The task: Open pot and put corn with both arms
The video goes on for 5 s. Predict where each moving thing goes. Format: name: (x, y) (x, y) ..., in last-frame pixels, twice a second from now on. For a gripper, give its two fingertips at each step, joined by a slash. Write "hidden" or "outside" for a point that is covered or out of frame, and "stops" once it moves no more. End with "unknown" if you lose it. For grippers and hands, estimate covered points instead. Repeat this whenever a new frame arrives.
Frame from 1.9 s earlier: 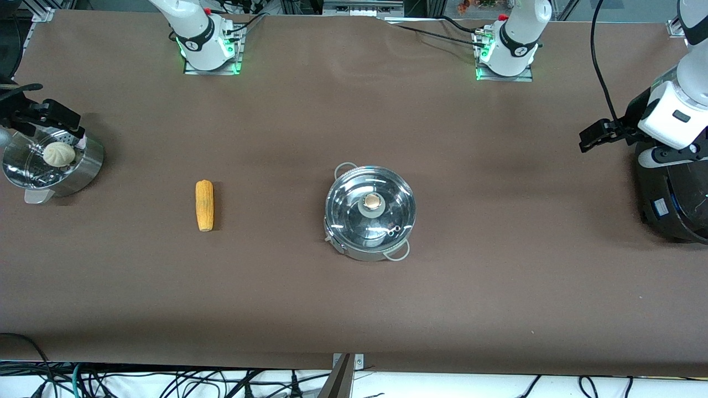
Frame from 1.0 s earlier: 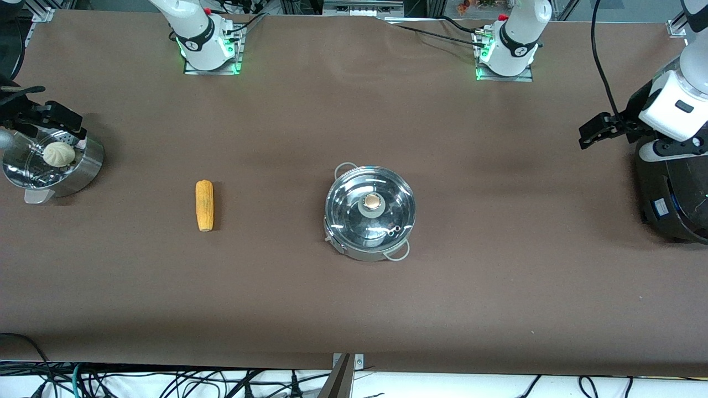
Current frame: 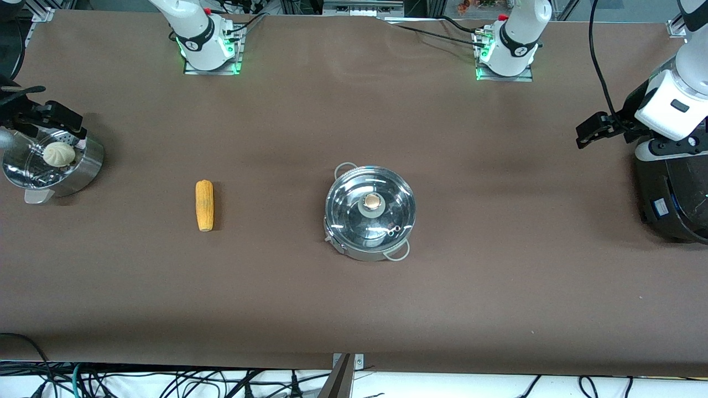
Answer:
yellow corn cob: (205, 206) (205, 206) (205, 206) (205, 206) (205, 206) (204, 207) (196, 211) (167, 207) (136, 189) (121, 173) (119, 166)
robot's left gripper: (579, 144)/(624, 139) (579, 144)/(624, 139) (570, 145)/(615, 141) (555, 150)/(597, 146) (455, 152)/(494, 146) (379, 184)/(413, 174) (361, 196)/(393, 186) (354, 201)/(385, 190) (357, 203)/(385, 193) stops
robot's right gripper: (38, 133)/(83, 135) (68, 141)/(108, 143) (129, 175)/(163, 176) (162, 195)/(192, 192) (183, 201)/(211, 197) (203, 202)/(216, 200) (195, 206)/(206, 204) (171, 203)/(173, 202) (148, 185)/(150, 185) (131, 159)/(133, 159) (132, 158)/(134, 158)

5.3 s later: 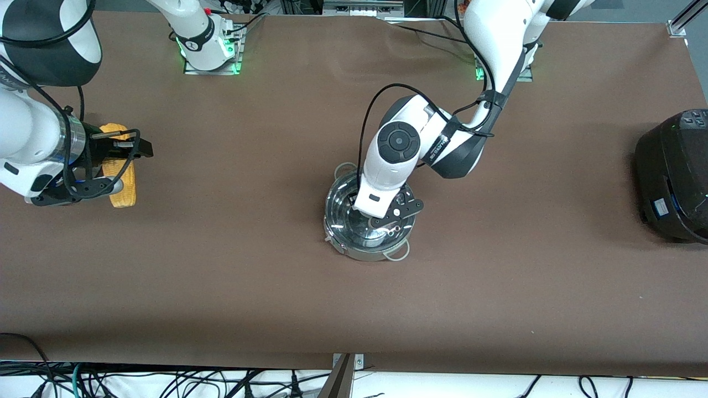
yellow corn cob: (120, 166) (163, 168) (206, 171) (261, 182) (326, 208) (356, 218) (364, 218) (374, 217) (383, 215) stops
glass pot lid with knob: (371, 207) (391, 202) (411, 198) (450, 190) (524, 181) (536, 183) (521, 188) (518, 190) stops
robot's left gripper: (360, 206)/(381, 198) (361, 205)/(377, 199) (367, 197)/(384, 190) (438, 188)/(459, 183) (539, 166)/(559, 164) (528, 175)/(545, 174) (514, 186)/(529, 185) (511, 193)/(539, 190) (572, 175)/(610, 171) (599, 150)/(644, 147) (599, 150)/(643, 147)
robot's right gripper: (132, 158)/(134, 158) (133, 158)/(135, 157) (171, 153)/(174, 153) (272, 175)/(274, 175) (351, 210)/(353, 210) (359, 216)/(366, 217) (351, 213)/(379, 214) (329, 203)/(362, 206) (219, 176)/(259, 174) (111, 163)/(153, 159) (93, 145)/(134, 145)

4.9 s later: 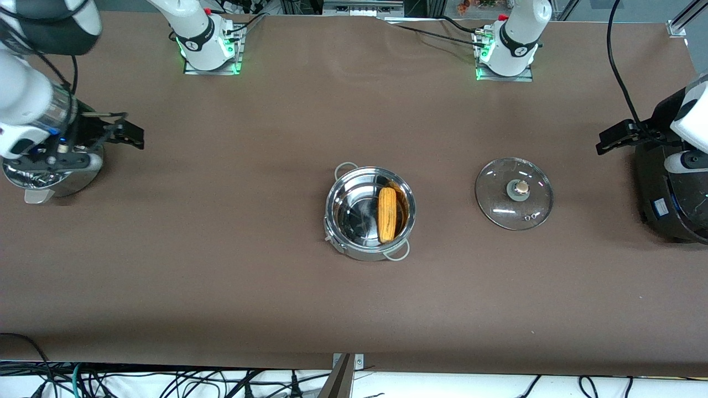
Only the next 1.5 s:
robot's right gripper: (99, 146)/(140, 145) (50, 128)/(94, 132) (65, 128)/(107, 131) (62, 130)/(104, 133)

